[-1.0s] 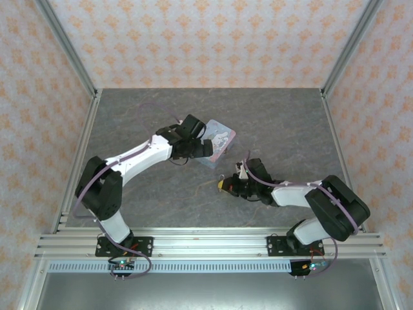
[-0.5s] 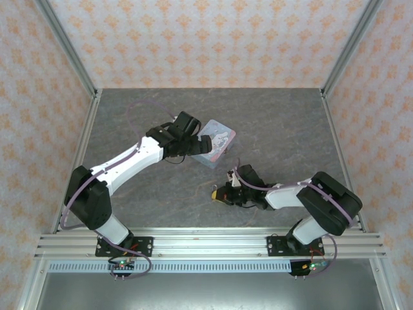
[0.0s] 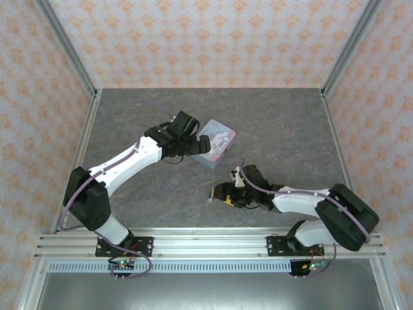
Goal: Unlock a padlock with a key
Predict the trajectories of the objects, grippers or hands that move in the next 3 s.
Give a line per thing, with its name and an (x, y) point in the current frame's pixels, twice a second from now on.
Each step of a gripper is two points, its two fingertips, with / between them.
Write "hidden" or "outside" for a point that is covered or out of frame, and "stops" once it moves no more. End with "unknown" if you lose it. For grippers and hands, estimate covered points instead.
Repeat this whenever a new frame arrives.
robot's left gripper: (183, 150)/(206, 147) (165, 139)/(189, 135) (129, 140)/(155, 135) (114, 143)/(139, 138) (117, 149)/(139, 144) (128, 144)/(150, 143) (128, 144)/(151, 143)
robot's right gripper: (210, 198)/(220, 199) (229, 172)/(245, 174) (274, 136)/(297, 143) (285, 137)/(308, 142) (277, 145)/(300, 146) (278, 140)/(301, 142) (276, 141)/(298, 142)

